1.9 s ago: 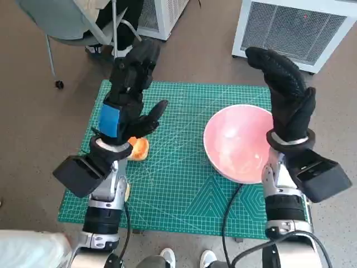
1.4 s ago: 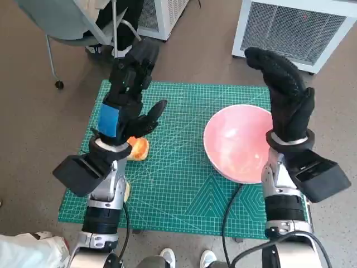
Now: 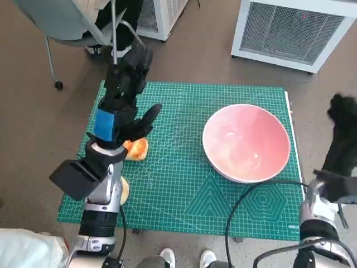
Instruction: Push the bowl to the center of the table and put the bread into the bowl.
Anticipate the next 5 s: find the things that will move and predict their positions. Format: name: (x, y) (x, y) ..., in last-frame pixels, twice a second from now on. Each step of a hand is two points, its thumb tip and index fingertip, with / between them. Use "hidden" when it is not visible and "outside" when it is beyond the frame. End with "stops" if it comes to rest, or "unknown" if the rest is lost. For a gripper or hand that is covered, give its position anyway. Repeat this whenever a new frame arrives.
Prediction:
pink bowl: (247, 143) (247, 143) (240, 140) (227, 137) (213, 135) (209, 135) stops
hand on the left: (160, 106)/(148, 51) (160, 105)/(149, 51) (158, 106)/(147, 51) (153, 108)/(142, 53) (148, 108)/(137, 55) (135, 113)/(129, 63) (121, 126)/(124, 78) (115, 140)/(126, 99) (112, 150)/(130, 115) (119, 155)/(137, 122) (126, 159)/(145, 130)
hand on the right: (356, 109)/(338, 97) (334, 128)/(307, 116) (312, 118)/(287, 109) (293, 106)/(269, 100) (277, 98)/(254, 93) (287, 87)/(258, 79) (308, 77)/(264, 58) (314, 80)/(258, 46) (312, 88)/(254, 50) (310, 89)/(253, 52) (309, 89)/(252, 52)

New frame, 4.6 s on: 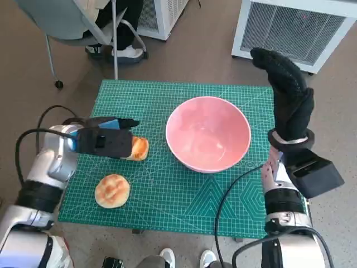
long ridged bread: (127, 147) (127, 147) (129, 134) (131, 120) (156, 113) (186, 108) (202, 114) (208, 130) (211, 140) stops
hand on the left: (120, 155)/(138, 123) (127, 160)/(147, 132) (126, 146)/(148, 119) (125, 133)/(148, 106) (148, 126)/(174, 100) (178, 121)/(207, 94) (192, 127)/(223, 102) (188, 140)/(224, 109) (164, 154)/(203, 111) (114, 167)/(151, 115) (111, 181)/(146, 133)
hand on the right: (310, 89)/(253, 52) (309, 89)/(252, 52) (309, 90)/(253, 53) (310, 91)/(255, 55) (312, 92)/(256, 55) (314, 93)/(258, 55) (318, 94)/(261, 55) (319, 97)/(263, 56) (318, 99)/(262, 58) (316, 102)/(261, 60) (313, 100)/(257, 60)

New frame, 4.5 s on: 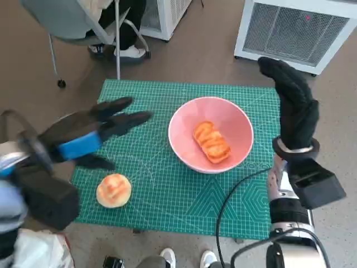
round bread bun: (112, 191) (112, 191) (112, 191) (112, 191) (111, 161) (110, 132) (132, 98) (178, 89) (195, 112) (193, 135) (191, 150)
hand on the left: (114, 167)/(151, 115) (111, 181)/(146, 133) (107, 195)/(141, 152) (104, 209)/(137, 170) (106, 180)/(135, 144) (107, 150)/(132, 118) (132, 116)/(157, 88) (177, 107)/(205, 82) (191, 129)/(223, 102) (195, 137)/(231, 94) (203, 113)/(228, 57)
hand on the right: (316, 102)/(261, 60) (313, 100)/(257, 60) (310, 97)/(253, 60) (307, 94)/(249, 59) (308, 95)/(250, 59) (309, 97)/(252, 60) (310, 96)/(252, 59) (313, 95)/(254, 57) (319, 96)/(260, 56) (324, 97)/(265, 55) (331, 92)/(267, 50)

